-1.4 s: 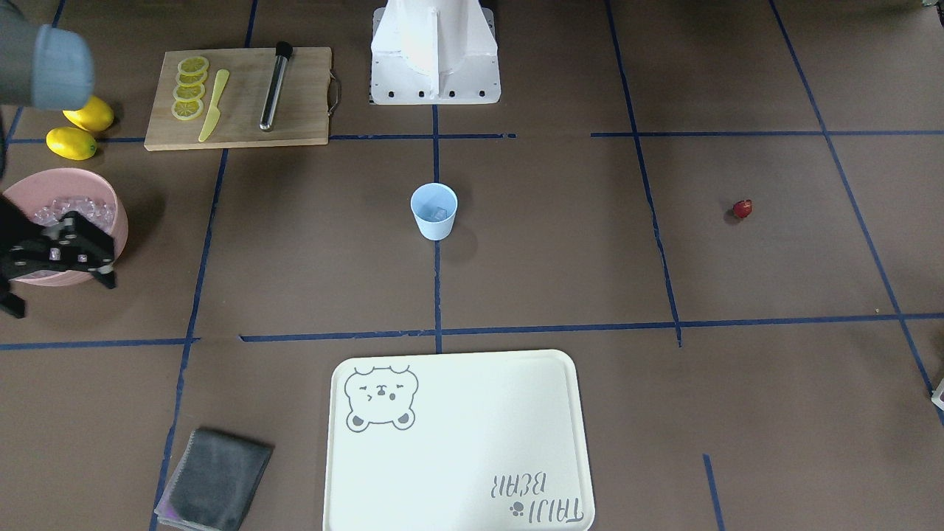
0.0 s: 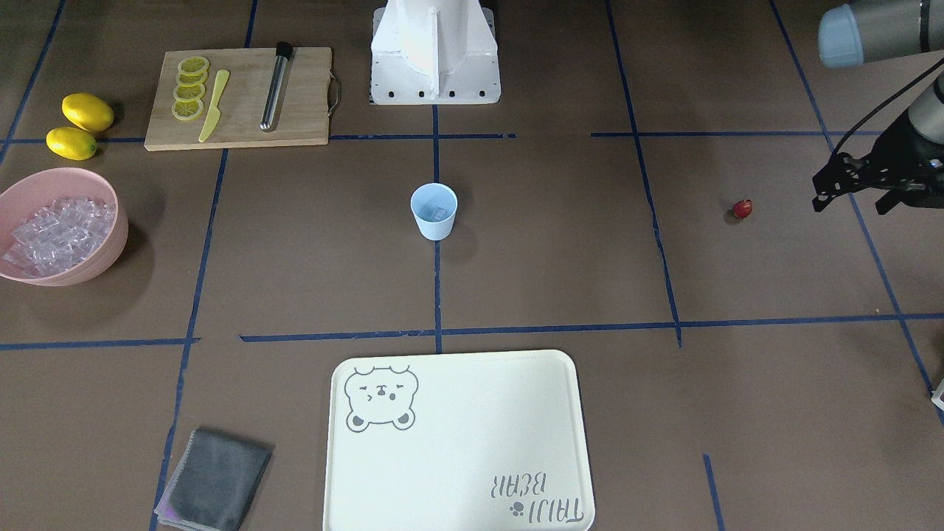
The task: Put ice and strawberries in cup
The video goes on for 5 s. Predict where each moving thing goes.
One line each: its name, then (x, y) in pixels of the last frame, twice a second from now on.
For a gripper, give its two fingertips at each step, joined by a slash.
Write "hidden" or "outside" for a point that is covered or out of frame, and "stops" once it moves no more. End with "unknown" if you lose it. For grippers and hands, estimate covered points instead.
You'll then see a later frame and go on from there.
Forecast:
red strawberry: (742, 209) (742, 209) (742, 209) (742, 209) (742, 209) (740, 209) (738, 209) (732, 198) (725, 185) (693, 173) (618, 163)
right gripper: (817, 209)/(881, 212) (788, 211)/(847, 213) (759, 212)/(813, 214) (730, 214)/(779, 215) (726, 214)/(773, 215) (724, 213)/(764, 214) (723, 211)/(749, 211) (718, 199)/(742, 199) (712, 186)/(734, 185) (680, 175)/(702, 173) (605, 165)/(627, 164)

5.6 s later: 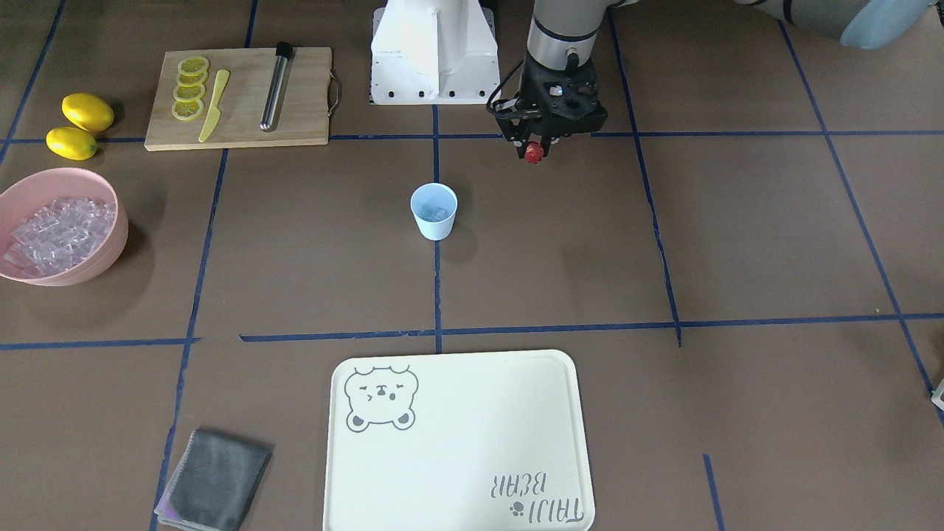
red strawberry: (534, 152) (499, 164) (465, 175) (437, 187) (434, 197) (431, 207) stops
right gripper: (522, 155)/(544, 153) (488, 165)/(511, 163) (453, 176)/(477, 174) (439, 184)/(467, 182) (495, 182)/(539, 182) (551, 180)/(611, 183) (691, 174)/(758, 182) outside outside outside outside

